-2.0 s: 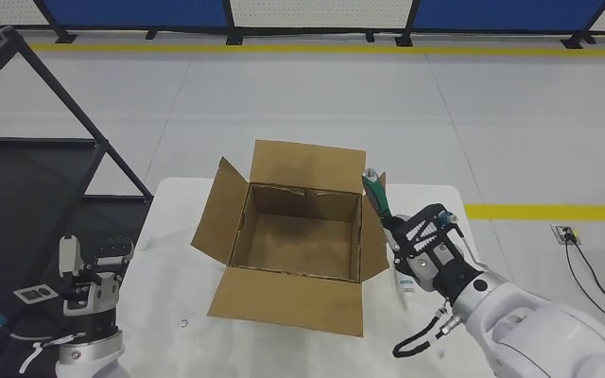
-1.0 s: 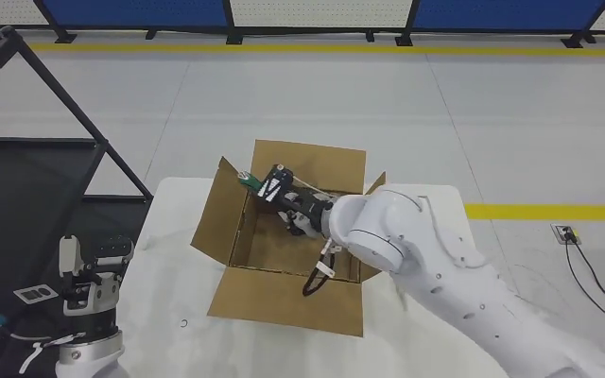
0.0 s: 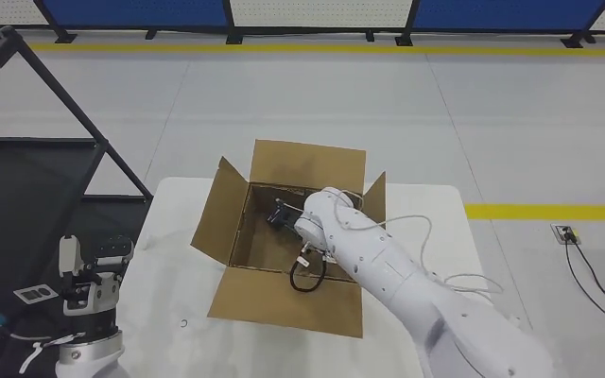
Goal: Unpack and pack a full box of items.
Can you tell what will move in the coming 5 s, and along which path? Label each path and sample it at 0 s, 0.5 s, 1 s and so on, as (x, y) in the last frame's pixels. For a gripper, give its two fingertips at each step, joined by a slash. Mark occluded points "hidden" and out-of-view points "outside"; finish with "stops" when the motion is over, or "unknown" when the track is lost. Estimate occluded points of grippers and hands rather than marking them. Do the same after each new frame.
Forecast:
robot's right gripper: (312, 244)/(313, 243) (305, 259)/(318, 241) (291, 238)/(305, 221) (275, 201)/(288, 180) (277, 203)/(291, 181) (270, 190)/(297, 149) (325, 147)/(355, 110) (324, 152)/(354, 115) (323, 146)/(349, 109) (310, 191)/(322, 135) (365, 216)/(378, 147)

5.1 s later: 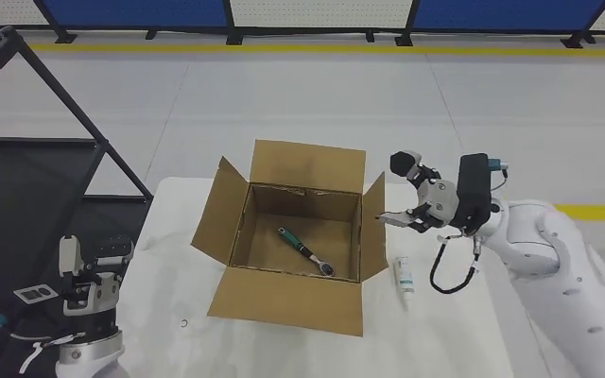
white glue bottle: (405, 280) (405, 280) (405, 280) (405, 280) (405, 280) (407, 269) (414, 241) (388, 221) (327, 223) (302, 229) (298, 227)
robot's right gripper: (378, 222)/(394, 155) (439, 245)/(458, 205) (444, 253)/(463, 218) (407, 298)/(436, 257) (394, 292)/(424, 263) (398, 284)/(411, 272) (416, 231)/(426, 224) (365, 237)/(374, 221) (326, 230)/(334, 214) (290, 235)/(296, 221) (286, 225)/(293, 215)

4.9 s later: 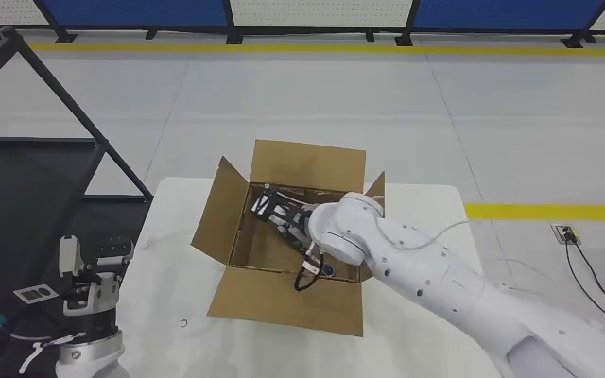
white glue bottle: (295, 225) (310, 233) (310, 241) stops
clear tape strip: (181, 232) (181, 232) (181, 232) (181, 232) (181, 232) (181, 232) (181, 232) (192, 231) stops
robot's left gripper: (117, 238)/(64, 239) (117, 238)/(64, 239) (117, 238)/(64, 239) (117, 239)/(64, 239) (117, 238)/(64, 239) (135, 232)/(104, 229) (176, 217)/(176, 195) (222, 231)/(237, 218) (258, 247)/(285, 239) (264, 247)/(293, 236) (253, 228)/(269, 215)
robot's right gripper: (282, 226)/(288, 215) (304, 232)/(310, 224) (300, 238)/(316, 219) (277, 228)/(297, 196) (290, 262)/(322, 189) (343, 267)/(378, 184) (388, 235)/(405, 185) (364, 235)/(382, 211) (314, 238)/(336, 215) (304, 240)/(330, 224) (315, 211)/(339, 192)

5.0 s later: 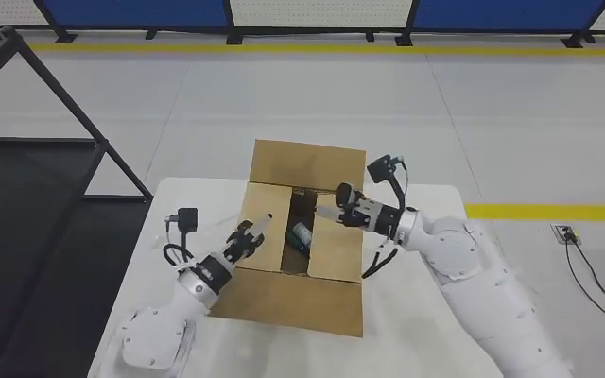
white glue bottle: (310, 241) (310, 241) (310, 241) (308, 243) (305, 243) (297, 244) hidden hidden hidden hidden hidden
robot's left gripper: (253, 228)/(269, 215) (149, 239)/(123, 226) (180, 304)/(173, 294) (214, 306)/(211, 297) (217, 275)/(196, 259) (212, 223)/(191, 199) (213, 222)/(200, 198) (214, 211)/(202, 182) (214, 195)/(196, 168) (233, 229)/(223, 199) (237, 220)/(229, 187)
robot's right gripper: (315, 211)/(339, 192) (325, 197)/(347, 183) (354, 147)/(375, 159) (340, 152)/(359, 163) (345, 151)/(352, 152) (329, 173)/(331, 176) (334, 174)/(330, 192) (332, 167)/(332, 195) (343, 170)/(336, 199) (343, 179)/(330, 204) (336, 185)/(332, 212)

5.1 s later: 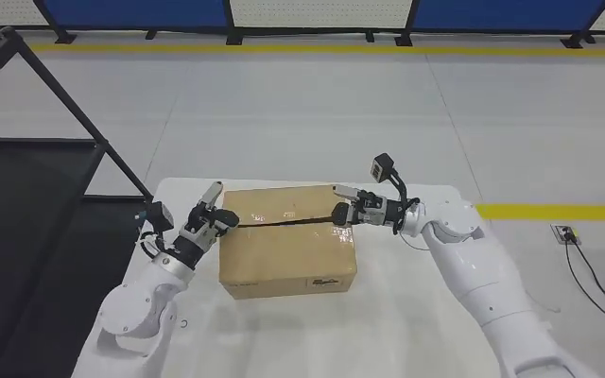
clear tape strip: (185, 234) (185, 234) (185, 234) (193, 225) (196, 222) (196, 224) (196, 226) (199, 215) (202, 218) (210, 228) (216, 223)
robot's left gripper: (230, 215)/(216, 181) (161, 239)/(129, 206) (199, 254)/(184, 217) (206, 232)/(187, 196) (186, 202)/(147, 172) (184, 202)/(145, 172) (205, 242)/(184, 206) (197, 197)/(155, 169) (193, 224)/(165, 197) (206, 249)/(184, 220) (209, 271)/(184, 242)
robot's right gripper: (336, 187)/(334, 214) (324, 193)/(325, 218) (320, 192)/(322, 216) (320, 194)/(322, 218) (320, 193)/(321, 218) (320, 195)/(321, 219) (318, 196)/(319, 221) stops

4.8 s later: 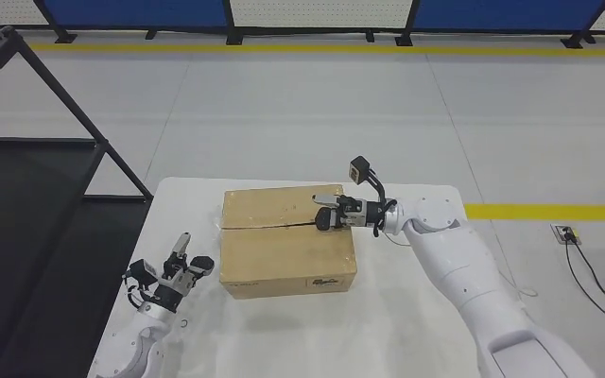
clear tape strip: (216, 223) (216, 223) (218, 224) (220, 225) (217, 220) (206, 210) (196, 204) (193, 212) (201, 201) (207, 196) (216, 194)
robot's left gripper: (207, 260)/(183, 232) (213, 259)/(171, 228) (222, 268)/(191, 231) (228, 251)/(190, 217) (222, 231)/(178, 205) (198, 205)/(143, 192) (202, 211)/(152, 192) (209, 209)/(162, 188) (199, 193)/(144, 178) (196, 183)/(131, 166) (212, 175)/(148, 153)

